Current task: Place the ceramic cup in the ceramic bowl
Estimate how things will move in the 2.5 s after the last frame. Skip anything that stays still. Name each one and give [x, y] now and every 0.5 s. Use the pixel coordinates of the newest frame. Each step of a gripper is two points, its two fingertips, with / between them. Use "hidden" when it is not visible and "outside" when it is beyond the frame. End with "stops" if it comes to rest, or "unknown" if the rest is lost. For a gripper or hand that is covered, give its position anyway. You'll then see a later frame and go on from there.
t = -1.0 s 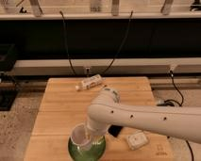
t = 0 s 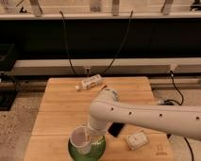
white ceramic cup: [81, 139] [81, 140] [82, 141] [85, 138] [86, 136] [87, 136]
robot's right gripper: [91, 143]/[89, 143] [92, 143]/[90, 144] [93, 142]/[91, 143] [99, 140]/[88, 142] [106, 137]/[83, 141] [106, 135]/[82, 138]

